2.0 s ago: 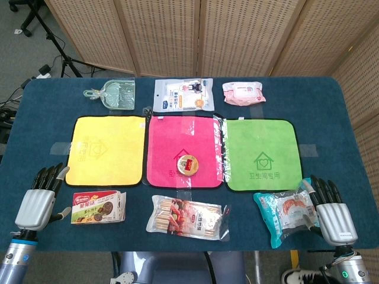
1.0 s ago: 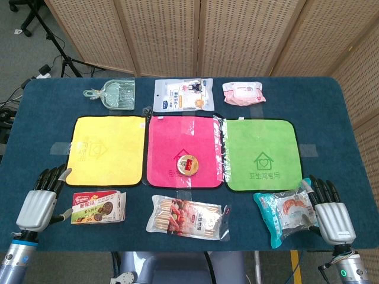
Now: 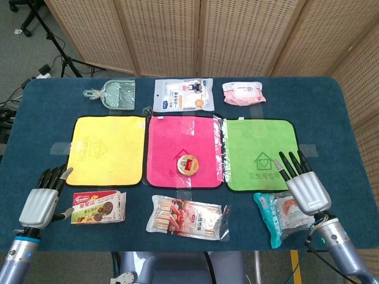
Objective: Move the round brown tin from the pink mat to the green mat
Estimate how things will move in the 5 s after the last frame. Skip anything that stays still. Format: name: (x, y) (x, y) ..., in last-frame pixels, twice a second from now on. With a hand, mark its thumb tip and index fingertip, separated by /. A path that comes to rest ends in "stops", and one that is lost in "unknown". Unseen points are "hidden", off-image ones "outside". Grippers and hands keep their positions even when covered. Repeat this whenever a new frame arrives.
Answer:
right robot hand: (285, 194)/(275, 161) (229, 180)/(219, 160) (204, 176)/(195, 160) (195, 176)/(185, 161) (185, 179)/(175, 165) (180, 180)/(169, 169) (175, 180)/(164, 170) (177, 179)/(167, 169) (182, 177)/(172, 167) (181, 177)/(170, 168) (179, 176)/(169, 167)

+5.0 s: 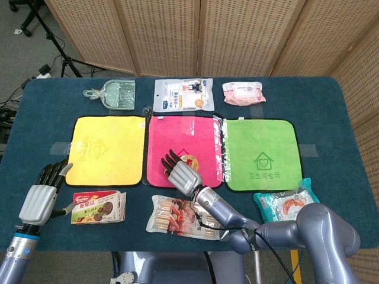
round brown tin: (188, 165) (188, 165) (189, 162) (193, 159) (200, 156) (209, 154) (219, 151) (231, 148) (242, 146) (250, 146) (255, 146)
right robot hand: (179, 176)/(169, 167) (179, 174)/(168, 164) (182, 171)/(171, 161) (189, 168)/(179, 156) (196, 166)/(187, 154) (205, 163)/(196, 150) (216, 160)/(206, 147) (227, 157)/(219, 142) (239, 155)/(230, 140) (245, 155)/(236, 138) (244, 154)/(234, 136)

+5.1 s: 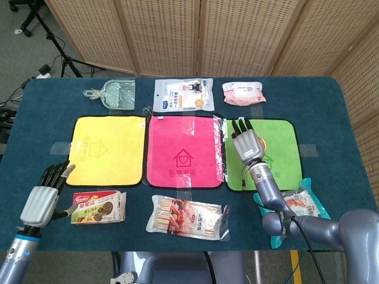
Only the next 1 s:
right robot hand: (243, 154)/(234, 135) (231, 163)/(220, 141) (276, 186)/(271, 162)

